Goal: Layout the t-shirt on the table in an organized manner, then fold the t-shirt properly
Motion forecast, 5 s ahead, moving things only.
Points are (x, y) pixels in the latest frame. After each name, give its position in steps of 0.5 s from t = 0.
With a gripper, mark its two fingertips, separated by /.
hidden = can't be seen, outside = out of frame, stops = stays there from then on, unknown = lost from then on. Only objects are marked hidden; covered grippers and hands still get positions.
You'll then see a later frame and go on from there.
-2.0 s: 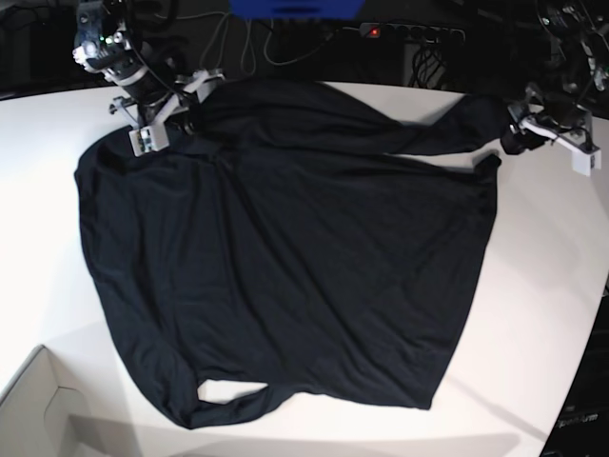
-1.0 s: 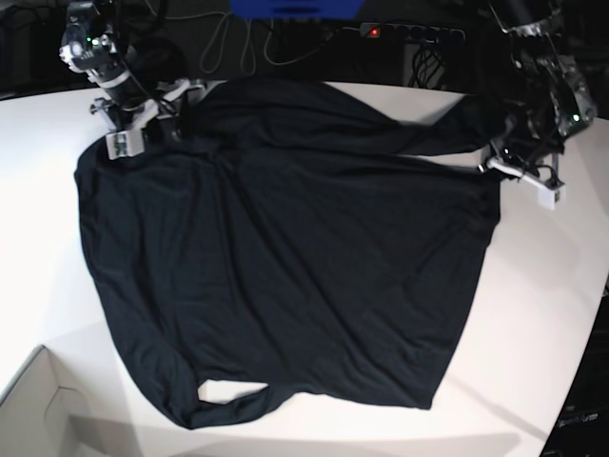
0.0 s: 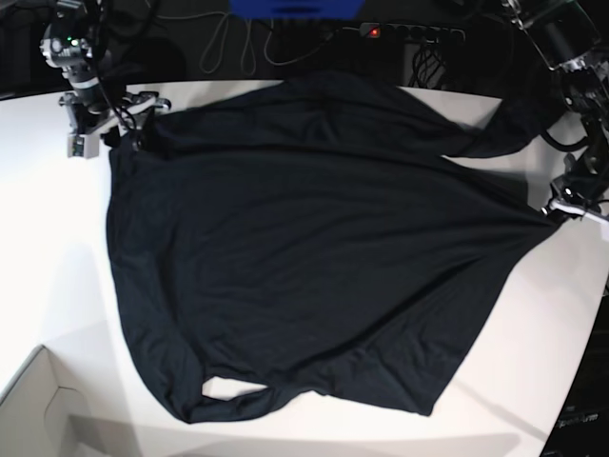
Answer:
black long-sleeved t-shirt: (307, 238) (307, 238) (307, 238) (307, 236) (308, 232) (321, 230) (339, 234) (349, 236) (348, 234) (347, 217) (348, 211)
robot's left gripper: (555, 218)/(553, 219) (555, 218)/(553, 219) (555, 217)/(553, 218) (555, 217)/(553, 219) (556, 215)/(554, 216) (572, 180)/(571, 181) (575, 154)/(574, 155) (565, 153)/(564, 155) (585, 159)/(568, 177) (597, 250)/(577, 269) (509, 291)/(482, 301)
robot's right gripper: (142, 146)/(115, 143) (162, 121)/(136, 116) (148, 128)/(146, 128) (140, 110)/(139, 110) (123, 115)/(121, 115) (117, 146)/(116, 145) (99, 182)/(98, 182) (97, 184)/(96, 184) (127, 222)/(126, 222) (188, 273)/(187, 273) (185, 246)/(184, 246)

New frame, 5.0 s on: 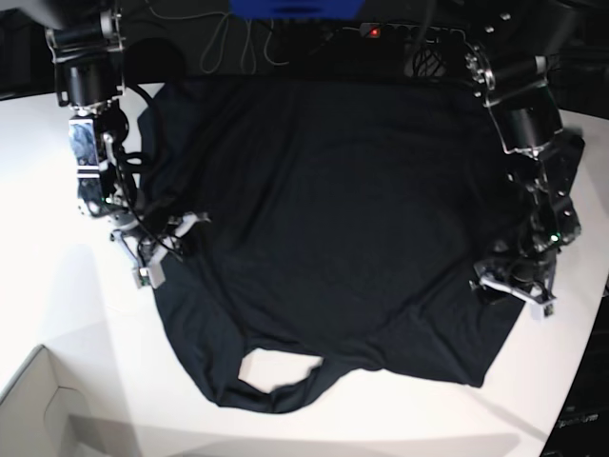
black long-sleeved t-shirt: (348, 211) (350, 197) (352, 189) (355, 178) (356, 172) (357, 170) (357, 169) (357, 169) (359, 169) (362, 168) (366, 168)
robot's left gripper: (509, 291)/(482, 301) (539, 232)/(513, 239) (554, 182)/(529, 190) (561, 146)/(534, 154) (573, 231)/(542, 238) (422, 326)/(390, 327) (370, 326)/(339, 325) (390, 326)/(359, 329) (384, 327)/(382, 327) (467, 402)/(465, 402) (485, 392)/(464, 393)
robot's right gripper: (185, 246)/(184, 246) (187, 208)/(185, 209) (191, 205)/(190, 205) (211, 207)/(210, 207) (215, 194)/(214, 195) (223, 194)/(221, 195) (223, 204)/(222, 205) stops

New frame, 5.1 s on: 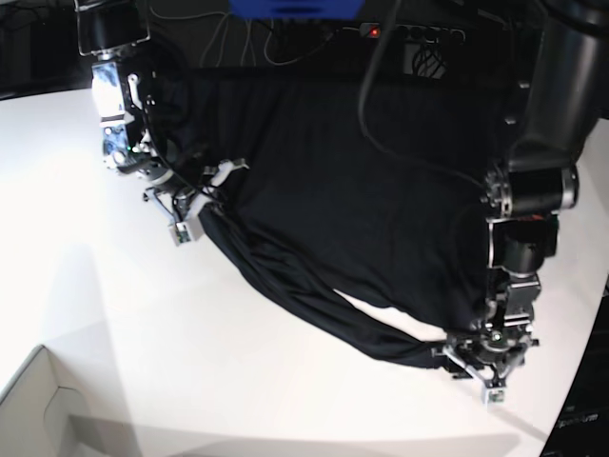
black long-sleeved t-shirt: (366, 168) (366, 169) (366, 170) (356, 180) (346, 190) (338, 198) (341, 199) (343, 200) (344, 200) (341, 203) (326, 229)
robot's left gripper: (485, 372)/(457, 374) (498, 305)/(486, 306) (497, 284)/(487, 286) (500, 287)/(489, 290) (510, 302)/(499, 305) (490, 217)/(479, 219) (516, 260)/(507, 265) (511, 271)/(501, 274) (509, 270)/(499, 273) (509, 267)/(499, 271) (510, 281)/(500, 285)
robot's right gripper: (223, 205)/(222, 205) (223, 211)/(222, 211) (221, 216)/(220, 216) (205, 263)/(204, 263) (208, 313)/(207, 314) (195, 325)/(194, 326) (185, 329)/(184, 329) (191, 312)/(190, 312) (184, 253)/(183, 253) (189, 192)/(188, 192) (157, 286)/(156, 286)

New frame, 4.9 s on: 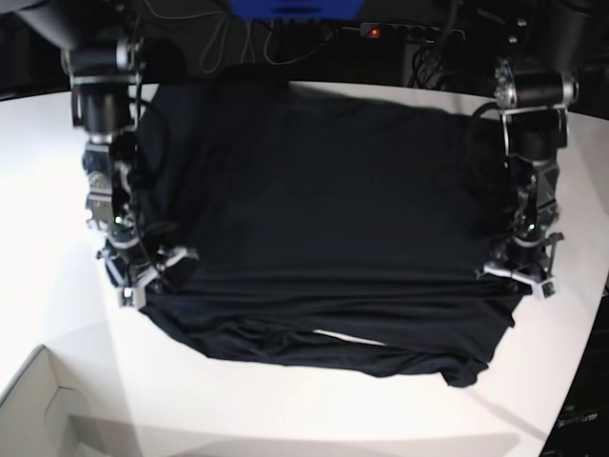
black long-sleeved t-shirt: (328, 226) (318, 240) (315, 240) (309, 242) (304, 249) (292, 266) (280, 282) (280, 282) (280, 282) (279, 282) (300, 285)
robot's left gripper: (512, 274)/(502, 279) (495, 314)/(485, 319) (514, 320)/(504, 324) (525, 200)/(514, 205) (532, 224)/(523, 230) (509, 286)/(501, 292) (528, 301)/(518, 307) (340, 201)/(313, 196) (250, 165)/(222, 147) (227, 162)/(226, 161) (318, 273)/(316, 272)
robot's right gripper: (161, 272)/(160, 272) (159, 320)/(158, 320) (127, 319)/(126, 319) (149, 210)/(148, 210) (158, 206)/(157, 206) (138, 290)/(137, 290) (91, 303)/(90, 303) (81, 221)/(80, 221) (83, 201)/(82, 201) (89, 198)/(88, 198) (176, 161)/(175, 162)

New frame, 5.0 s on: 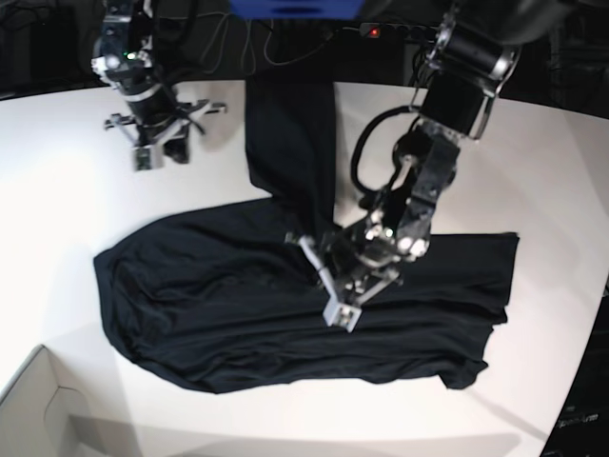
black long-sleeved t-shirt: (300, 285) (310, 291) (320, 298) (320, 298) (320, 298) (320, 298) (321, 299) (325, 304) (330, 301) (331, 299) (322, 289)
robot's left gripper: (318, 273)/(316, 272) (323, 360)/(322, 360) (342, 358)/(310, 348) (394, 207)/(356, 190) (410, 145)/(373, 134) (369, 140)/(347, 134) (388, 138)/(387, 137) (492, 183)/(491, 183) (582, 219)/(581, 219) (588, 228)/(587, 228) (571, 220)/(570, 220)
robot's right gripper: (176, 161)/(175, 162) (231, 165)/(230, 165) (229, 160)/(227, 160) (213, 165)/(211, 165) (210, 169)/(208, 169) (211, 156)/(209, 157) (210, 159)/(209, 159) (211, 179)/(210, 179) (206, 233)/(201, 234) (223, 248)/(202, 256) (198, 234)/(178, 241)

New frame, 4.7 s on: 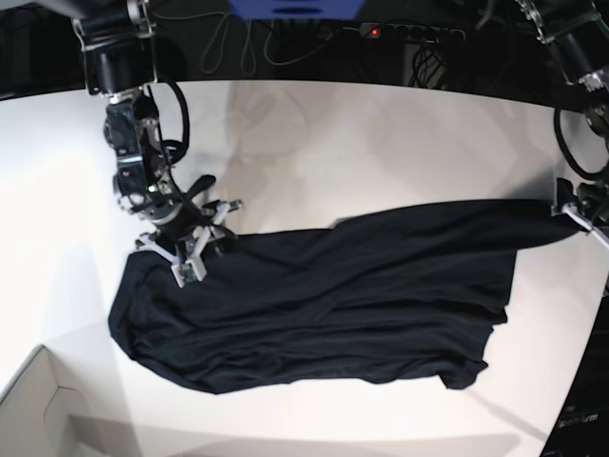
black long-sleeved t-shirt: (331, 299) (317, 285) (303, 270) (293, 261) (292, 261) (291, 263) (293, 261) (299, 255) (304, 249) (303, 246) (301, 243)
robot's left gripper: (581, 224)/(580, 224) (564, 219)/(563, 220) (501, 191)/(500, 191) (496, 182)/(495, 182) (513, 220)/(512, 220) (521, 211)/(504, 212) (521, 233)/(498, 237) (483, 229)/(461, 232) (523, 194)/(503, 199) (524, 178)/(500, 180) (526, 197)/(505, 200)
robot's right gripper: (222, 251)/(201, 257) (180, 208)/(160, 216) (109, 169)/(88, 174) (95, 162)/(74, 167) (97, 162)/(75, 166) (190, 164)/(166, 171) (217, 163)/(195, 171) (211, 147)/(189, 155) (205, 122)/(182, 130) (206, 167)/(182, 177) (179, 176)/(157, 181)

